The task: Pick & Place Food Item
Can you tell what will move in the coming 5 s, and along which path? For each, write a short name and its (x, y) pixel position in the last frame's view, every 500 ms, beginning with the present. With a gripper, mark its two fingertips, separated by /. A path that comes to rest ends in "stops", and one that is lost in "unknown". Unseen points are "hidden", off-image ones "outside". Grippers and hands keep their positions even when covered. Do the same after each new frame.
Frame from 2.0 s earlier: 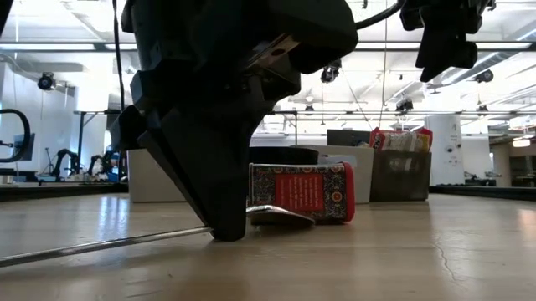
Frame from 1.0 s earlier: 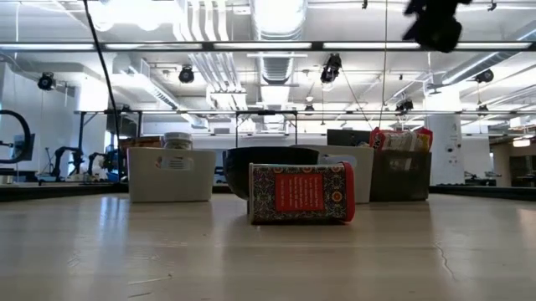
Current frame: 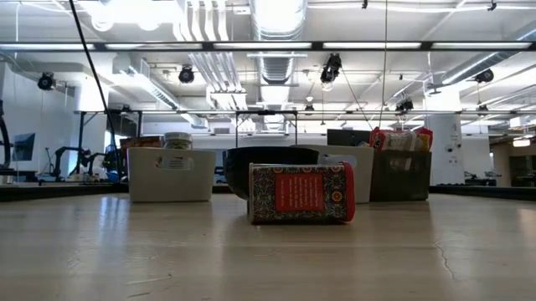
metal spoon: hidden hidden hidden hidden hidden (302, 89) (317, 126) (308, 156) hidden hidden hidden
robot's left gripper: outside outside outside outside outside outside outside outside outside stops
robot's right gripper: outside outside outside outside outside (294, 84)/(294, 84) (325, 140)/(325, 140) (323, 167)/(323, 167) (318, 180)/(319, 180) (315, 177)/(315, 177) (308, 164)/(317, 169)

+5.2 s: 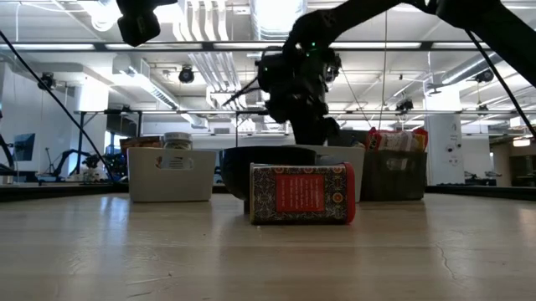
red patterned paprika tin: (302, 194) (302, 194) (302, 194) (302, 194) (302, 194) (302, 194) (298, 194) (288, 194) stops
robot's left gripper: (175, 2)/outside (168, 12)/outside (154, 28)/(149, 6) (144, 55)/(137, 36) (139, 73)/(132, 55) (139, 73)/(133, 55) (136, 71)/(129, 52) stops
robot's right gripper: (302, 152)/(312, 160) (290, 97)/(295, 112) (315, 87)/(321, 107) (342, 135)/(349, 148) (337, 132)/(326, 146) (331, 142)/(320, 154) (336, 151)/(322, 169) (326, 146)/(315, 163) (314, 139)/(312, 152) (297, 123)/(298, 141) (303, 124)/(310, 150)

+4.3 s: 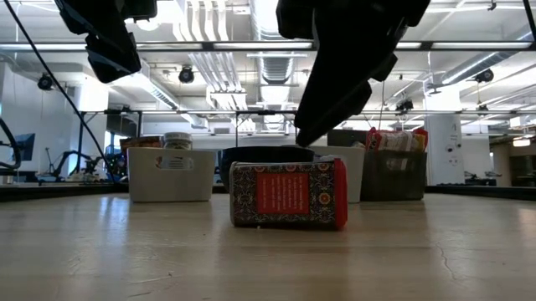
red patterned paprika tin: (288, 194) (288, 194) (288, 194) (286, 188) (284, 181) (284, 177) (286, 176) (288, 175) (275, 134) (252, 65) (248, 33)
robot's left gripper: (136, 72)/(130, 52) (134, 71)/(129, 51) (134, 71)/(128, 51) (134, 71)/(128, 51) (134, 71)/(128, 51) (134, 71)/(128, 51) (134, 71)/(127, 51) (134, 71)/(127, 51) (137, 66)/(130, 45) (181, 5)/outside (196, 11)/outside
robot's right gripper: (300, 129)/(302, 145) (295, 121)/(299, 141) (307, 118)/(313, 152) (296, 123)/(311, 152) (306, 144)/(315, 164) (299, 202)/(307, 198) (295, 186)/(296, 185) (296, 181)/(294, 182) (285, 98)/(284, 116) (258, 51)/(262, 67) (255, 25)/(258, 43)

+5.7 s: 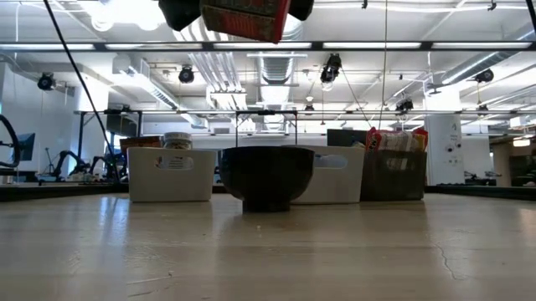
robot's left gripper: (221, 15)/outside (214, 12)/outside (208, 3)/outside outside outside outside outside outside outside outside outside
robot's right gripper: outside/(255, 12) outside outside outside outside outside outside outside outside outside outside

